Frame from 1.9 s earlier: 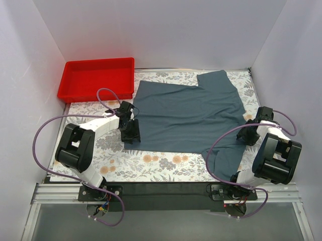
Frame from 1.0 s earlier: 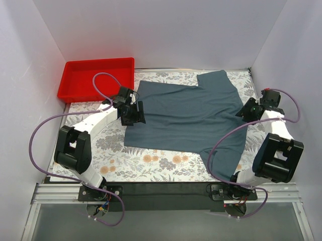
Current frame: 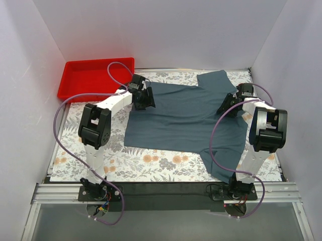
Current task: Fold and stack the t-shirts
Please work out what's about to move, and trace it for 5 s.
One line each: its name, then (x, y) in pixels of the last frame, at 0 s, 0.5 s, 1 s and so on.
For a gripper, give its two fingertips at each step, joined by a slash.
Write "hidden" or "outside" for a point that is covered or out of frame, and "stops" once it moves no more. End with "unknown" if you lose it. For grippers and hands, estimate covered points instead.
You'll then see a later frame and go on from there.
blue-gray t-shirt: (192, 120) (193, 120) (198, 112) stops
robot's left gripper: (149, 110)/(155, 104) (154, 109)/(159, 103) (156, 100)/(162, 93) (147, 105)/(155, 96) (134, 137)/(142, 128) (135, 141)/(141, 135) (136, 140)/(139, 137) (138, 138)/(138, 138) (138, 138)/(138, 138) (138, 138)/(138, 138) (137, 141)/(137, 141)
robot's right gripper: (218, 111)/(223, 114) (221, 111)/(226, 114) (225, 99)/(230, 102) (235, 95)/(244, 99) (239, 122)/(251, 129) (241, 124)/(255, 133) (240, 127)/(253, 134) (240, 130)/(249, 135) (243, 132)/(249, 135) (244, 134)/(248, 136) (246, 138)/(246, 138)

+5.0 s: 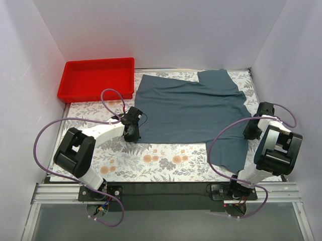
blue-gray t-shirt: (197, 114) (197, 116) (197, 116) (197, 112) (198, 110) (198, 109) (199, 108) (199, 108) (199, 108) (197, 109) (194, 114)
robot's left gripper: (137, 141)/(137, 141) (132, 143)/(132, 143) (132, 136)/(132, 136) (133, 128)/(133, 128) (135, 125)/(135, 125) (135, 122)/(135, 122) (136, 119)/(136, 119) (138, 113)/(138, 113) (138, 114)/(138, 113) (137, 114)/(137, 114) (131, 133)/(131, 133)
robot's right gripper: (247, 138)/(247, 138) (250, 144)/(250, 144) (251, 136)/(251, 136) (251, 127)/(251, 127) (249, 125)/(249, 125) (250, 120)/(250, 120) (248, 122)/(248, 122) (249, 123)/(249, 123) (249, 124)/(249, 124) (248, 124)/(248, 124) (247, 139)/(247, 140)

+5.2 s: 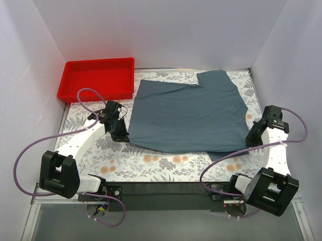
blue-gray t-shirt: (192, 116) (192, 116) (194, 113) (195, 110) (195, 110) (195, 110) (195, 110) (195, 110) (195, 110) (194, 108) (193, 106)
robot's left gripper: (130, 140)/(130, 140) (130, 138)/(130, 138) (132, 128)/(132, 128) (134, 121)/(134, 121) (136, 119)/(136, 119) (133, 118)/(137, 112) (128, 126)/(135, 117) (128, 129)/(135, 120) stops
robot's right gripper: (247, 144)/(248, 145) (248, 142)/(249, 142) (247, 137)/(248, 137) (247, 132)/(248, 132) (246, 131)/(247, 132) (244, 128)/(248, 130) (237, 139)/(244, 143) (230, 149)/(237, 153) (234, 152)/(234, 152) (235, 126)/(235, 126) (232, 107)/(232, 107)

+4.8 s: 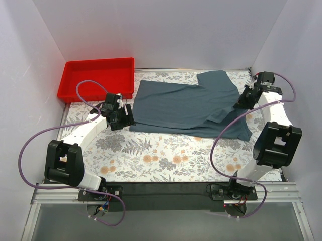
blue-gray t-shirt: (193, 106) (193, 106) (193, 106) (193, 106) (192, 106) (192, 106) (192, 107) (190, 109) (188, 111) stops
robot's left gripper: (127, 130)/(134, 121) (127, 131)/(133, 122) (126, 132)/(133, 124) (129, 136)/(135, 127) (132, 131)/(136, 125) (135, 128)/(135, 127) (134, 129)/(134, 129) (130, 138)/(130, 138) (124, 134)/(130, 126) (139, 130)/(146, 123) (140, 132)/(146, 125)
robot's right gripper: (235, 106)/(235, 106) (231, 101)/(231, 101) (226, 96)/(230, 99) (241, 116)/(247, 120) (241, 131)/(246, 137) (242, 134)/(247, 139) (247, 139)/(247, 139) (253, 143)/(253, 143) (246, 123)/(251, 126) (214, 110)/(220, 114) (207, 113)/(213, 117)

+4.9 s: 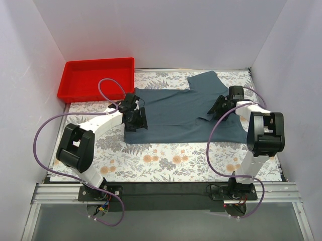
blue-gray t-shirt: (187, 112) (187, 112) (187, 112) (187, 112) (187, 112) (188, 114) (189, 120) stops
robot's left gripper: (140, 132)/(146, 125) (139, 133)/(145, 126) (139, 135)/(145, 128) (137, 134)/(143, 128) (135, 136)/(141, 130) (134, 137)/(140, 130) (134, 146)/(139, 139) (128, 146)/(135, 137) (135, 130)/(142, 122) (135, 133)/(141, 125) (134, 125)/(141, 118)
robot's right gripper: (208, 113)/(214, 117) (200, 105)/(205, 108) (201, 99)/(206, 102) (241, 121)/(248, 126) (240, 135)/(246, 141) (246, 140)/(246, 140) (249, 148)/(249, 148) (247, 139)/(252, 143) (221, 110)/(225, 111) (200, 116)/(202, 117) (207, 101)/(212, 102)

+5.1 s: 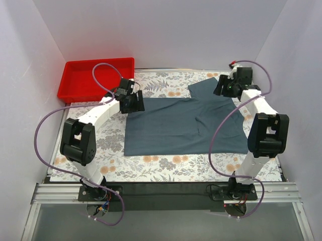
robot's left gripper: (135, 114)/(143, 107) (136, 120)/(143, 113) (140, 140)/(148, 133) (140, 137)/(148, 131) (131, 135)/(138, 129) (131, 136)/(138, 132) (134, 135)/(134, 135) (131, 133)/(131, 133) (129, 133)/(129, 133) (129, 134)/(129, 134) (127, 137)/(127, 137)
robot's right gripper: (216, 92)/(223, 93) (226, 109)/(233, 112) (221, 132)/(228, 134) (200, 129)/(206, 128) (184, 129)/(188, 127) (182, 131)/(186, 128) (180, 132)/(184, 129) (179, 132)/(182, 130) (180, 134)/(182, 133) (180, 135)/(180, 135) (180, 132)/(180, 132)

